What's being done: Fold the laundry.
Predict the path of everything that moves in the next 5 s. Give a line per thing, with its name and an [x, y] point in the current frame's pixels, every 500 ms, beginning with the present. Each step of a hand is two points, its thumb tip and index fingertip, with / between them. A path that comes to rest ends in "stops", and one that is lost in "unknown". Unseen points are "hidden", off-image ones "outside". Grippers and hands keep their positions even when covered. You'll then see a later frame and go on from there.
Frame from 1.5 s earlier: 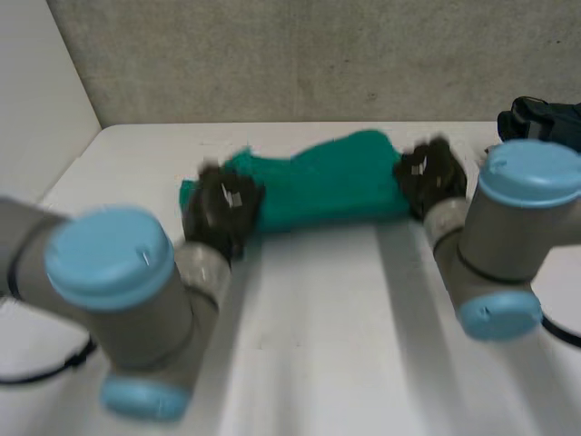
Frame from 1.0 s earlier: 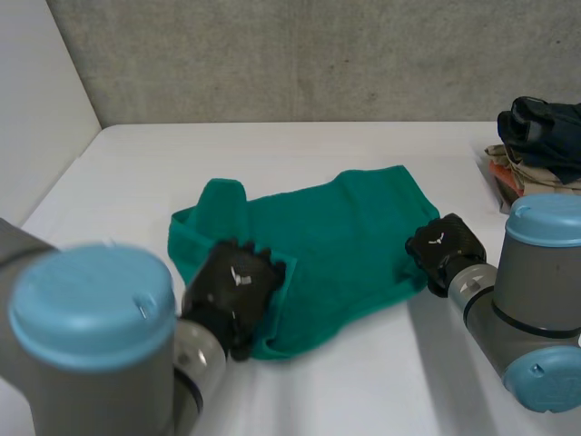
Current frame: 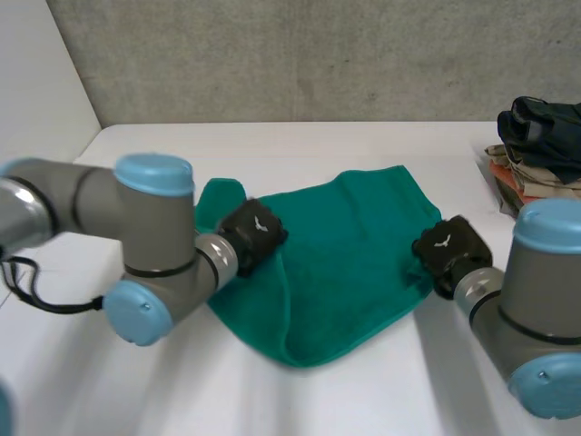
green towel: [313, 263] [319, 180] [325, 98] [307, 189] [320, 230] [322, 229] [330, 230] [333, 239] [331, 253] [329, 255] [352, 262]
left robot hand: [274, 249]/[285, 236] [206, 130]/[214, 118] [137, 11]/[143, 0] [156, 184]/[159, 163] [166, 212]/[169, 183] [165, 210]/[168, 182] [138, 241]/[144, 213] [136, 248]/[143, 216] [162, 223]/[168, 187] [166, 244]/[176, 171] [165, 262]/[178, 178]
right robot hand: [429, 273]/[417, 252] [467, 150]/[458, 128] [505, 27]/[498, 5] [433, 219]/[420, 188] [471, 273]/[438, 222] [439, 260]/[410, 229] [503, 255]/[482, 231] [528, 239]/[506, 209] [483, 214]/[463, 178] [488, 271]/[458, 207] [518, 260]/[501, 222]

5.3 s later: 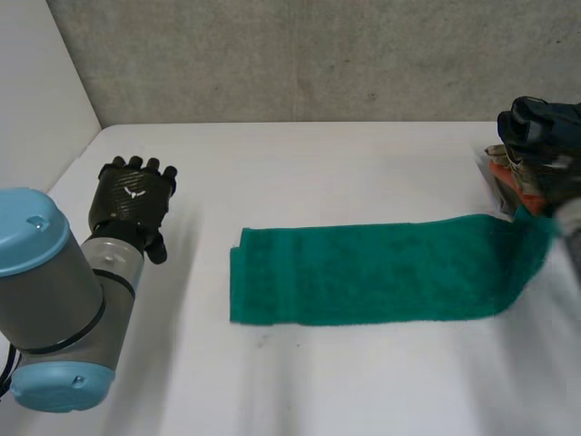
green towel: [386, 272] [332, 271] [332, 271] [330, 270] [308, 270] [294, 270] [295, 271] [295, 271] [294, 273] [288, 278] [290, 281]
left robot hand: [159, 259]/[172, 171] [162, 248]/[176, 157] [256, 281]/[278, 203] [250, 287]/[271, 205] [200, 268]/[214, 176] [203, 267]/[215, 177] [231, 280]/[245, 199] [259, 293]/[275, 221] [265, 320]/[286, 257] [255, 333]/[278, 265] [258, 310]/[275, 237]
right robot hand: [537, 216]/[525, 193] [284, 342]/[219, 282] [367, 334]/[323, 265] [416, 298]/[393, 251] [344, 296]/[301, 242] [301, 303]/[246, 233] [321, 295]/[278, 222] [342, 287]/[310, 212] [343, 287]/[313, 213] [333, 298]/[299, 230] [329, 310]/[296, 244]

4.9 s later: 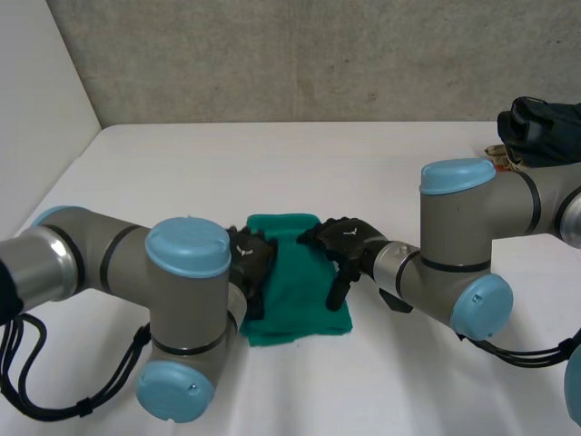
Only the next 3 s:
green towel: [290, 281] [288, 281] [288, 274] [313, 240] [401, 197] [489, 153] [559, 118]
left robot hand: [256, 315]/[273, 244] [265, 290]/[282, 208] [271, 268]/[289, 177] [268, 260]/[295, 171] [289, 263]/[326, 167] [311, 267]/[357, 163] [328, 270]/[381, 160]
right robot hand: [332, 306]/[299, 240] [318, 324]/[286, 258] [307, 324]/[279, 265] [310, 267]/[292, 229] outside outside outside

